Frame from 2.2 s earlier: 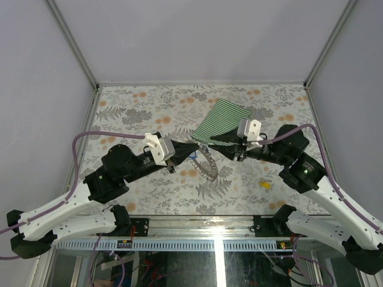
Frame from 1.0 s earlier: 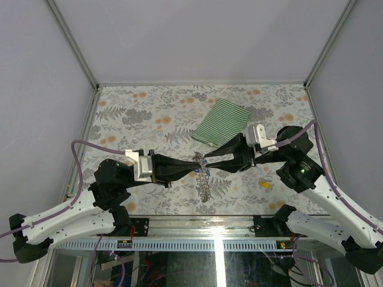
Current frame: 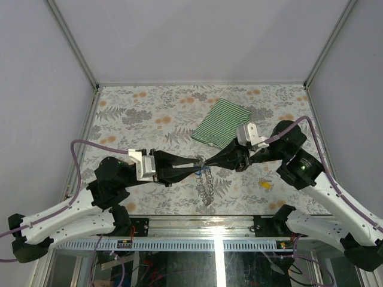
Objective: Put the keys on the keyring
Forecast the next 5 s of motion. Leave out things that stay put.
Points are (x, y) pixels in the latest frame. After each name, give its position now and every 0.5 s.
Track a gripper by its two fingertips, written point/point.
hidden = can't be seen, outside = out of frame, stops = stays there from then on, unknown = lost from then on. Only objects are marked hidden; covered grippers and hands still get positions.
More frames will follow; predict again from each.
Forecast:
key with blue tag: (202, 171) (206, 165) (212, 166) (215, 169) (215, 168) (214, 168) (214, 167) stops
robot's left gripper: (201, 162)/(202, 167) (200, 156)/(202, 164) (206, 162)/(207, 169) (207, 161)/(208, 168) (210, 165)/(210, 168) (210, 166)/(211, 166) (204, 161)/(204, 161) (200, 152)/(200, 152) stops
robot's right gripper: (205, 162)/(205, 162) (211, 160)/(211, 160) (211, 161)/(211, 161) (211, 166)/(211, 166) (210, 166)/(210, 166) (211, 166)/(211, 166) (218, 158)/(221, 150) (209, 144)/(214, 141) (205, 145)/(210, 143) (203, 147)/(207, 146) (205, 148)/(205, 148)

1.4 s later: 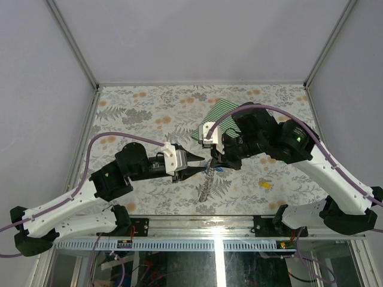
robot's left gripper: (206, 161)/(207, 168) (210, 164)/(210, 168) (211, 166)/(211, 166) (205, 162)/(205, 162) (201, 153)/(201, 153) stops
robot's right gripper: (211, 165)/(211, 165) (210, 166)/(210, 166) (211, 167)/(211, 167) (215, 161)/(217, 152) (209, 147)/(214, 142) (205, 145)/(210, 143) (203, 147)/(207, 145) (204, 148)/(205, 148) (205, 148)/(205, 148) (205, 151)/(205, 151) (205, 151)/(205, 151)

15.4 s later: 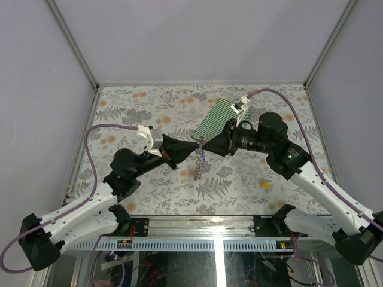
robot's left gripper: (199, 143)/(199, 143) (199, 149)/(199, 149) (200, 152)/(200, 153) (200, 153)/(200, 153) (200, 152)/(200, 153) (200, 152)/(201, 152) (199, 150)/(200, 154) (200, 148)/(201, 153) (196, 154)/(197, 160) (201, 163)/(202, 168) (203, 164)/(203, 169)
robot's right gripper: (203, 147)/(206, 145) (217, 151)/(219, 139) (209, 156)/(210, 144) (205, 156)/(205, 146) (204, 158)/(203, 152) (203, 156)/(203, 154) (207, 155)/(207, 155) (213, 157)/(213, 157) (207, 167)/(207, 167) (207, 170)/(207, 170) (207, 170)/(207, 170)

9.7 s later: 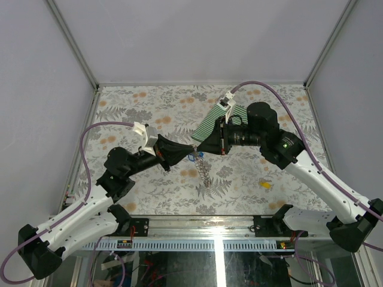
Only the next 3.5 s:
large metal keyring with clips: (202, 166) (201, 168) (201, 170) (200, 172) (200, 174) (199, 176) (195, 178) (188, 175)
key with blue tag: (195, 157) (197, 159) (198, 161) (200, 163) (201, 165) (203, 167) (200, 169) (193, 168)
robot's left gripper: (194, 147)/(194, 147) (192, 146)/(192, 146) (193, 149)/(193, 149) (193, 150)/(193, 150) (196, 155)/(196, 155) (200, 164)/(200, 164) (200, 164)/(200, 164) (191, 161)/(191, 161)
robot's right gripper: (198, 148)/(198, 148) (199, 146)/(199, 146) (197, 150)/(197, 150) (197, 151)/(199, 149) (213, 154)/(216, 145) (211, 165)/(212, 154) (211, 161)/(213, 150) (221, 149)/(230, 138)

